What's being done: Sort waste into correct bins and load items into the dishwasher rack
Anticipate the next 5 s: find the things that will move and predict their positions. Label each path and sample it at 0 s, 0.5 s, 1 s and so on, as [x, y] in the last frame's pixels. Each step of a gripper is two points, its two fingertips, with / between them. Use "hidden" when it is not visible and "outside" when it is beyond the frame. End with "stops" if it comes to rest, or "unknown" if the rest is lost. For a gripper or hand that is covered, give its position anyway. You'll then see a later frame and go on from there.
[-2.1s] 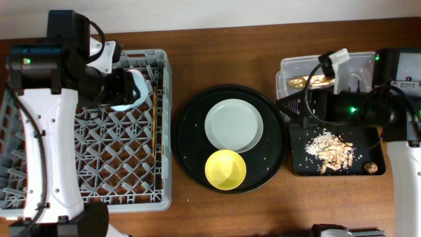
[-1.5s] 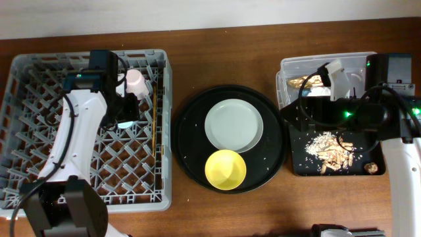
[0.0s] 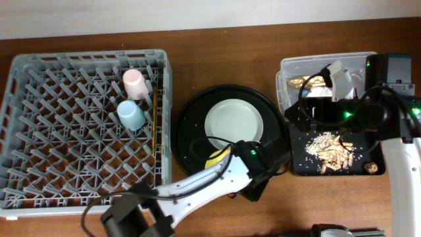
yellow bowl: [224, 170] [219, 171] [201, 164] [179, 155] [158, 145] [150, 140] [147, 135] [142, 146] [139, 161] stops
robot's left gripper: [236, 185]/[248, 192] [236, 185]/[236, 185] [179, 132]/[179, 132] [154, 135]/[154, 135] [154, 139]/[154, 139] [144, 127]/[144, 127] [152, 130]/[152, 130] [132, 145]/[132, 142] [101, 132]/[116, 119] [204, 111]/[235, 115] [252, 135]/[268, 141]

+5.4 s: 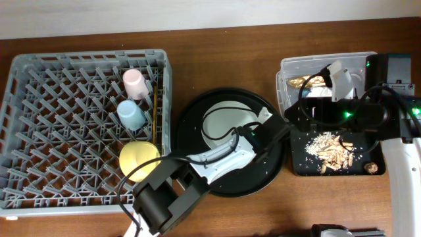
pale grey plate: [231, 127] [178, 80] [156, 82] [143, 89] [145, 90] [147, 91] hidden [141, 90] stops
robot's left gripper: [255, 139]/[256, 140] [213, 85]/[213, 85] [148, 68]/[148, 68] [137, 74]/[137, 74] [132, 85]/[134, 79] [151, 85]/[151, 84] [172, 95]/[173, 95] [110, 71]/[119, 69] [79, 87]/[120, 72] stops
robot's right gripper: [287, 114]/[316, 112] [287, 114]/[316, 112] [287, 114]/[316, 112] [287, 114]/[316, 112] [287, 114]/[316, 112] [287, 114]/[316, 112] [287, 114]/[316, 112] [287, 114]/[316, 112] [287, 114]/[316, 112] [322, 118]/[377, 95] [294, 138]/[333, 128]

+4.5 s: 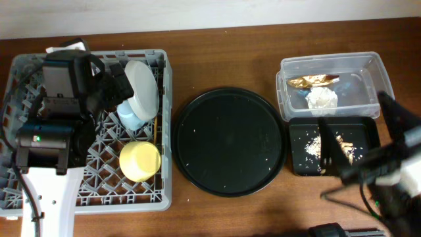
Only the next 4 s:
robot's left gripper: [79, 87]/[120, 73] [79, 87]/[120, 73] [79, 87]/[120, 73] [79, 87]/[120, 73] [70, 156]/[112, 141] [75, 149]/[111, 142] [104, 155]/[135, 148] [106, 153]/[142, 152] [106, 153]/[142, 152]
robot's right gripper: [322, 118]/[377, 95] [294, 138]/[333, 128] [286, 145]/[320, 138] stops

